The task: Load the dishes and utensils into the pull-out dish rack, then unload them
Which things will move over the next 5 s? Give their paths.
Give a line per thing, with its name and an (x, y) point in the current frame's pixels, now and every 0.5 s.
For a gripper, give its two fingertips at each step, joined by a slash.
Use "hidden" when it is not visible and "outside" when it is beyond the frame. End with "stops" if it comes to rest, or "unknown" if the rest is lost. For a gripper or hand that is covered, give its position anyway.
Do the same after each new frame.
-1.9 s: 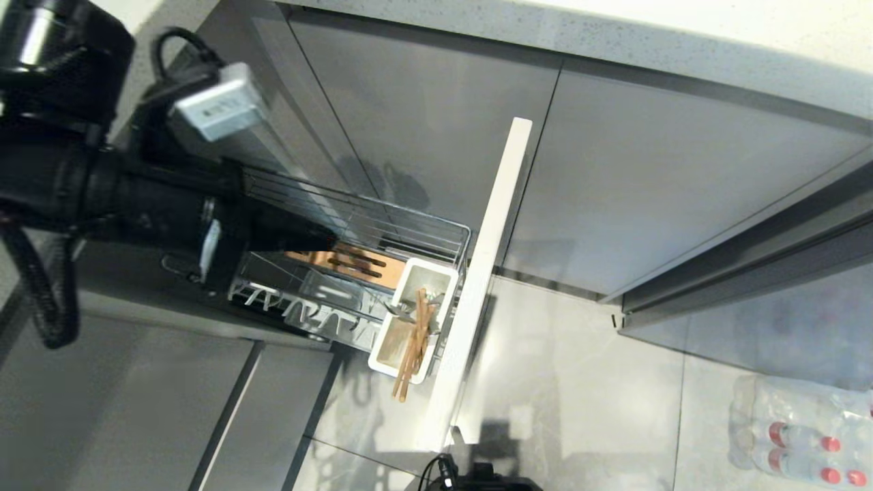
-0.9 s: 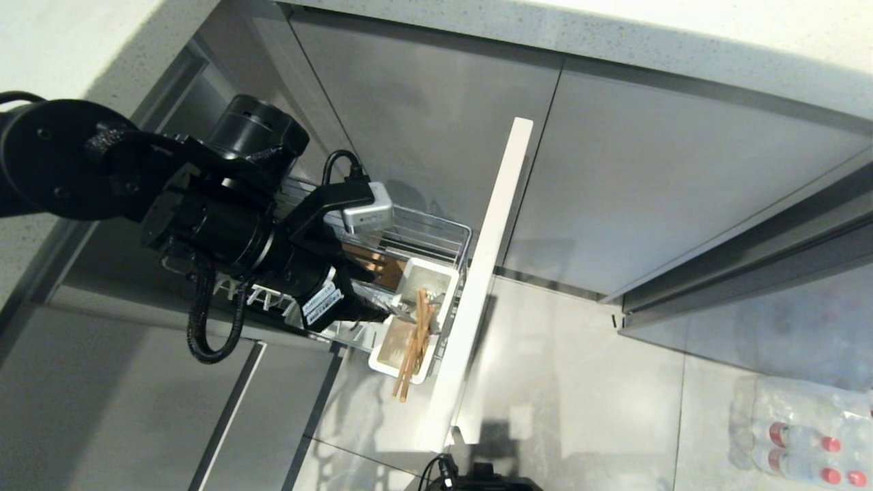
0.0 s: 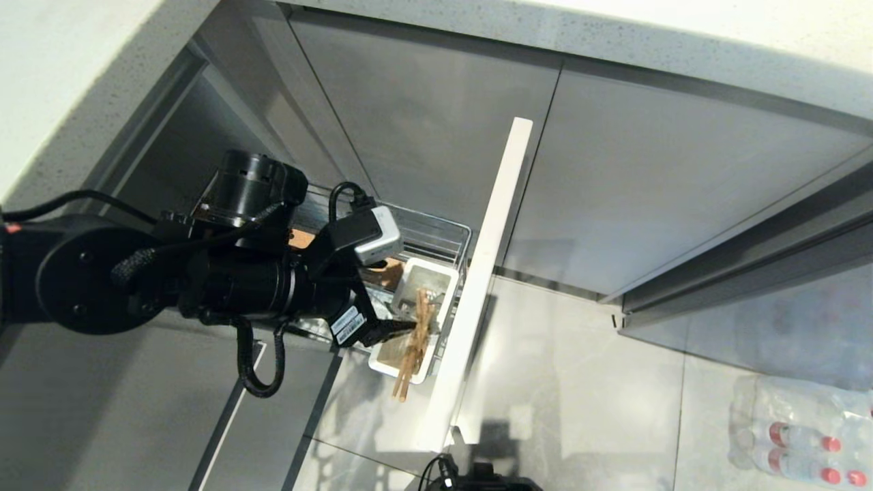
pull-out wire dish rack: (382, 282) (382, 282) (382, 282) (382, 282) (382, 282) (380, 282) (374, 279) (355, 272) (342, 267) stops
wooden chopstick: (413, 349) (413, 349) (413, 349) (413, 349) (413, 349) (413, 348) (408, 345) (382, 339) (365, 334) stops
robot's left gripper: (385, 263)/(411, 325) (382, 280)/(407, 347) (382, 282)/(407, 349) (385, 275)/(413, 340) (388, 272)/(417, 336) (394, 286)/(409, 317) (401, 300)/(403, 303) (399, 278)/(401, 281) (410, 227)/(413, 229) (409, 200)/(412, 202) (398, 161)/(401, 161)

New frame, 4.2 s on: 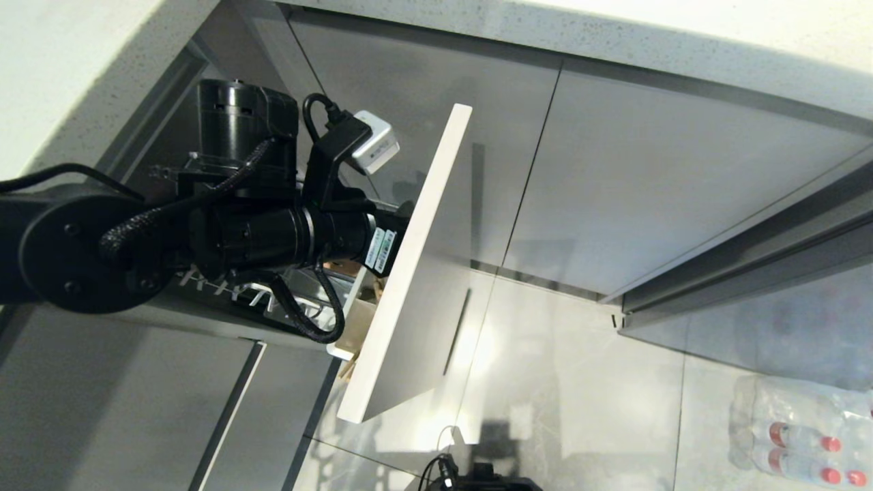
robot's left gripper: (411, 219)/(414, 221) (403, 181)/(407, 182) (393, 141)/(396, 141) (378, 66)/(382, 66) outside outside outside outside outside outside outside

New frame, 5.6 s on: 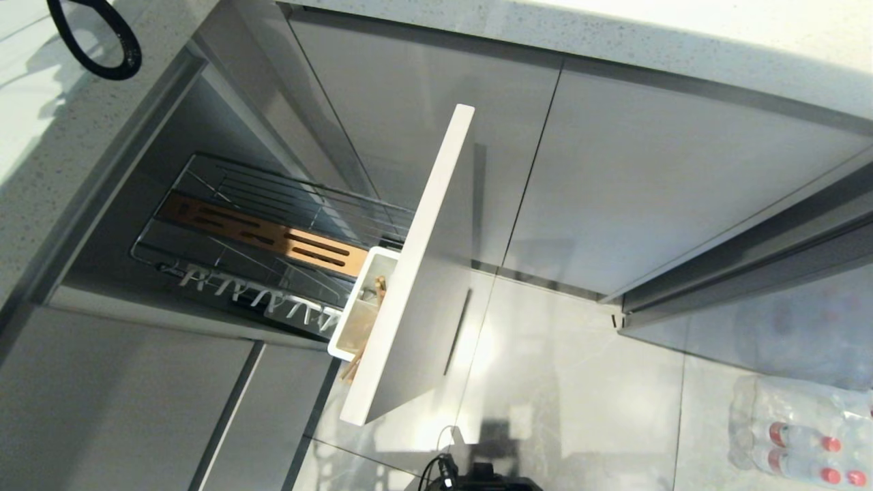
robot's left gripper: outside outside outside outside outside outside outside outside outside outside (71, 247)/(71, 246)

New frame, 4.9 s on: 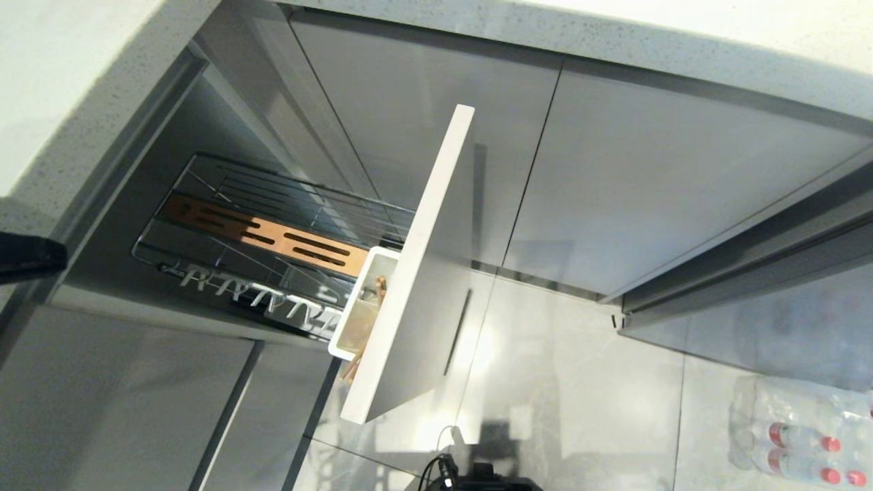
robot's left gripper: (57, 254)/(57, 252) (188, 261)/(189, 260) (265, 273)/(267, 272) (313, 323)/(314, 323) (333, 351)/(335, 351) (325, 368)/(374, 356) (316, 378)/(386, 361) (312, 385)/(388, 366) (309, 392)/(388, 372) stops

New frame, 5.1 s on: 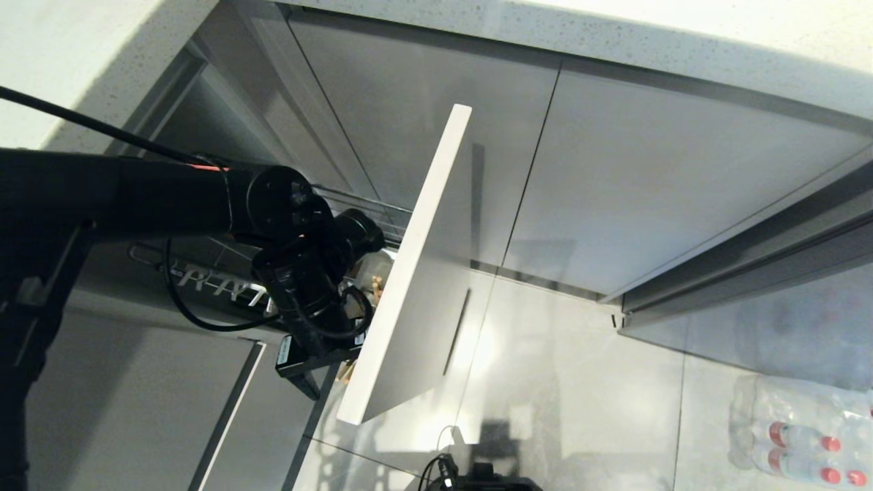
wooden chopstick: (362, 333) (346, 326) hidden (328, 295) (310, 270) (280, 228) (251, 204) (213, 177) (53, 82) (28, 141) (7, 134)
robot's left gripper: (316, 393)/(381, 377) (347, 383)/(354, 382) (349, 377)/(356, 375) (340, 347)/(346, 344) (336, 327)/(342, 324) (329, 298)/(335, 293) (317, 272)/(323, 268) (280, 232)/(286, 226) (148, 134)/(151, 124) (89, 151)/(95, 144) (21, 99)/(26, 92)

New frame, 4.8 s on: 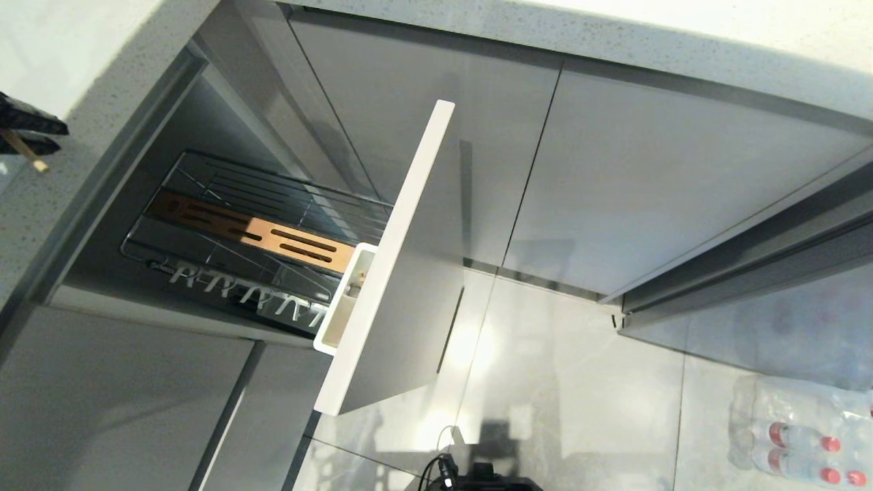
robot's left gripper: (43, 131)/(49, 124) outside outside outside outside outside outside outside outside outside outside

